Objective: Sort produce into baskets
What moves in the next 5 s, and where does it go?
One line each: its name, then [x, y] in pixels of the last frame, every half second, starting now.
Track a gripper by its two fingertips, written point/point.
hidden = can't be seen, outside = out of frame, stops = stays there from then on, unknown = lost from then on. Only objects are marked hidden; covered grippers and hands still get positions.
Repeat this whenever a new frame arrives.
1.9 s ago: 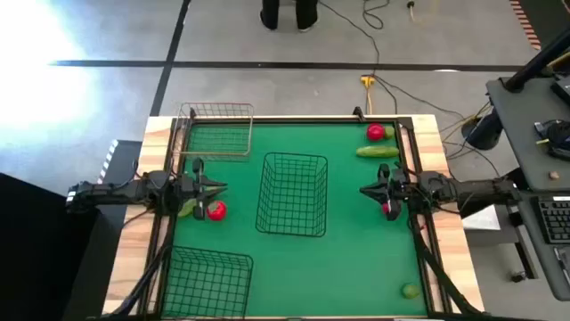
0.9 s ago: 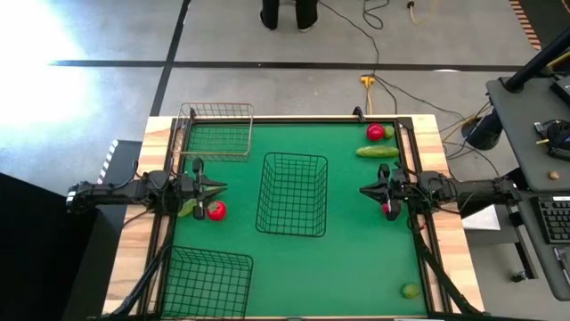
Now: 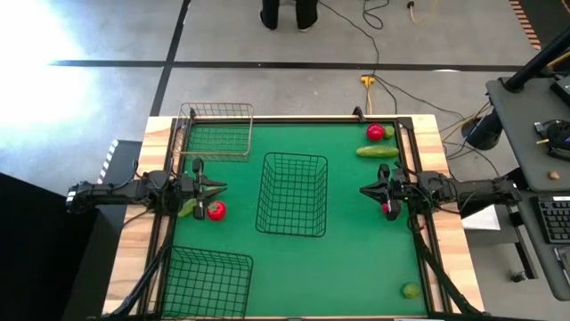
robot's right gripper: [358, 192]/[358, 192] [358, 192]/[358, 192] [358, 191]/[358, 191] [374, 152]/[374, 152] [360, 168]/[361, 167] [373, 195]/[382, 181] [378, 213]/[388, 193] [394, 223]/[404, 203] [391, 219]/[398, 200] [390, 222]/[397, 203] [389, 218]/[395, 205]

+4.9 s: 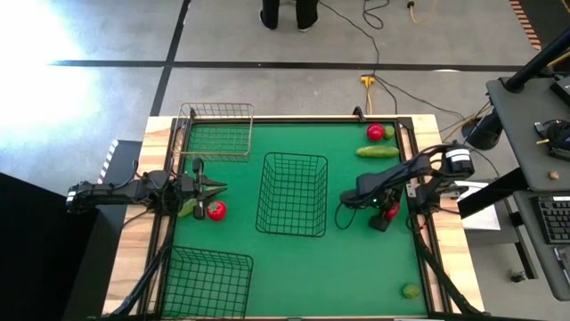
red tomato: [391, 209] [382, 195] [347, 196] [312, 197] [291, 197] stops
red tomato: [376, 132] [376, 132] [376, 132] [376, 132] [376, 132] [376, 132] [376, 132] [372, 132] [368, 133] [364, 133] [341, 155]
robot's right gripper: [390, 219]/[396, 205] [372, 203]/[382, 191] [303, 186]/[311, 172] [289, 199]/[293, 185] [291, 205]/[295, 188] [307, 172]/[320, 153] [354, 134]/[373, 126] [366, 131]/[383, 123] [364, 138]/[381, 131] [356, 137]/[370, 132] [310, 165]/[320, 153]

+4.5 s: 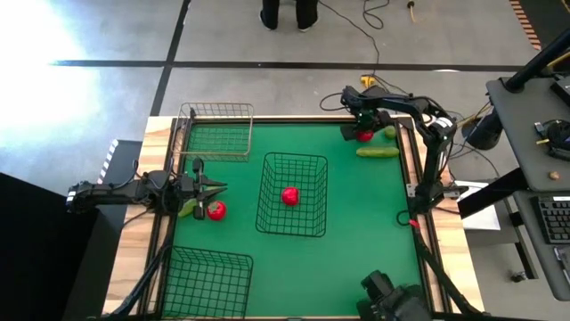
red tomato: [290, 196] [288, 196] [286, 197] [279, 197] stops
red tomato: [364, 133] [341, 155] [318, 178] [299, 196] [301, 197] [301, 197] [301, 196] [301, 196] hidden [301, 196] [301, 196]
robot's left gripper: [227, 186]/[227, 188] [227, 186]/[227, 188] [227, 186]/[227, 188] [227, 186]/[227, 188] [227, 186]/[227, 188] [227, 186]/[227, 188] [227, 184]/[227, 186] [208, 161]/[207, 161] [221, 160]/[222, 161] [228, 164]/[230, 167] [212, 192]/[221, 197]
robot's right gripper: [356, 137]/[370, 132] [310, 165]/[320, 153] [296, 206]/[303, 190] [299, 204]/[304, 187] [288, 193]/[292, 171] [282, 220]/[286, 192] [286, 230]/[301, 205] [271, 198]/[290, 180] [266, 193]/[284, 173] [270, 190]/[283, 163] [284, 193]/[297, 168]

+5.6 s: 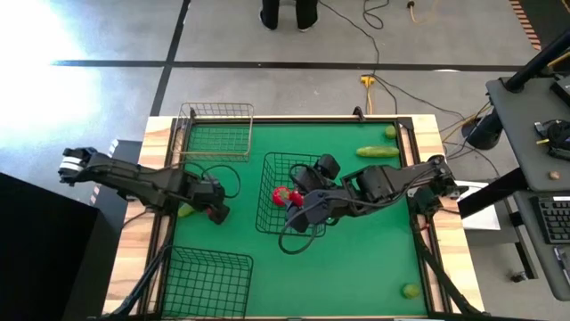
red tomato: [216, 210] [220, 209] [223, 208] [224, 210] [258, 182] [273, 196] [285, 204] [284, 210] hidden hidden [281, 210]
robot's left gripper: [208, 205]/[221, 213] [212, 204]/[227, 214] [221, 202]/[235, 211] [227, 203]/[239, 213] [262, 176]/[272, 190] [276, 189]/[286, 203] [286, 197]/[297, 210] [289, 198]/[300, 214] [287, 185]/[296, 206] [222, 190]/[231, 208] [196, 193]/[205, 205]
robot's right gripper: [284, 198]/[298, 174] [284, 198]/[298, 175] [284, 200]/[297, 175] [287, 196]/[300, 171] [292, 187]/[306, 162] [310, 220]/[326, 197] [324, 241]/[338, 216] [339, 253]/[349, 225] [339, 244]/[347, 214] [332, 229]/[342, 199] [323, 211]/[337, 186]

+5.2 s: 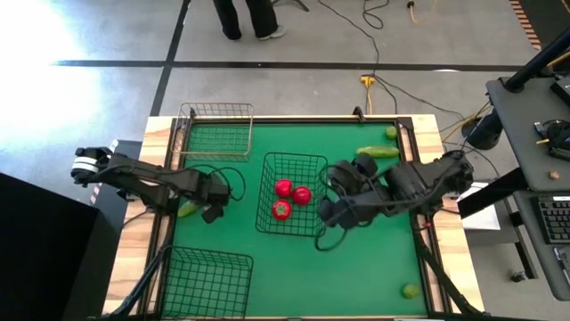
green cucumber: [198, 202] [207, 209] [216, 217] [205, 252] [191, 284] hidden [208, 275] [212, 279] [214, 281] [216, 278] [218, 276]
robot's left gripper: [200, 192]/[208, 204] [208, 199]/[215, 206] [225, 202]/[230, 209] [218, 254]/[217, 265] [208, 277]/[209, 288] [217, 265]/[217, 276] [218, 274]/[216, 289] [212, 268]/[210, 285] [245, 226]/[249, 241] [260, 162]/[268, 172] [260, 129]/[266, 140]
robot's right gripper: [318, 195]/[334, 174] [316, 185]/[333, 165] [316, 186]/[332, 165] [318, 192]/[331, 168] [321, 235]/[332, 211] [344, 283]/[362, 270] [339, 277]/[358, 263] [343, 252]/[361, 235] [361, 174]/[378, 157] [390, 139]/[412, 142] [373, 140]/[386, 155]

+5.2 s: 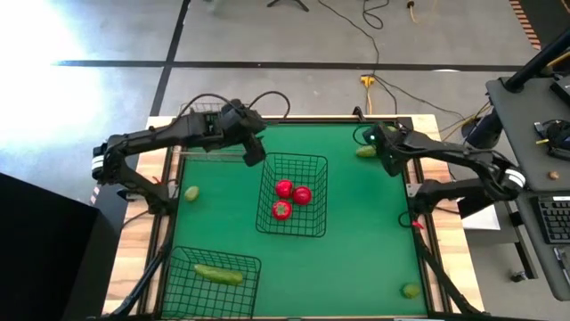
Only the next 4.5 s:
green cucumber: [378, 152] [378, 154] [374, 146] [353, 152] [337, 206] [333, 257] [329, 267] [324, 272] [321, 277] [323, 279]
robot's left gripper: [257, 123]/[262, 135] [246, 112]/[251, 123] [263, 120]/[266, 131] [277, 150]/[274, 161] [276, 189]/[276, 201] [273, 200]/[275, 211] [275, 214]/[276, 227] [281, 232]/[281, 246] [297, 258]/[297, 273] [307, 266]/[309, 281]
robot's right gripper: [370, 142]/[381, 158] [373, 145]/[380, 161] [374, 145]/[380, 152] [351, 137]/[359, 134] [334, 238]/[336, 227] [335, 261]/[336, 250] [327, 278]/[326, 267] [325, 292]/[325, 273] [331, 289]/[335, 268] [350, 317]/[356, 295]

